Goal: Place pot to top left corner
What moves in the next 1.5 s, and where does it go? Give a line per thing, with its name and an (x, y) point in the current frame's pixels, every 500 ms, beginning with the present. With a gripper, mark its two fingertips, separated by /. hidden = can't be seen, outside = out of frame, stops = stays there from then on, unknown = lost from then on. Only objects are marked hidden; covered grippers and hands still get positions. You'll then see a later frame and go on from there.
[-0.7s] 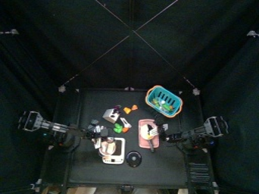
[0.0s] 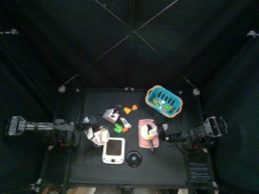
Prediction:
small white pot with food: (101, 136) (98, 120) (95, 112) (95, 107)
robot's left gripper: (101, 128)/(102, 131) (95, 114)/(96, 115) (90, 107)/(92, 108) (91, 103)/(93, 104)

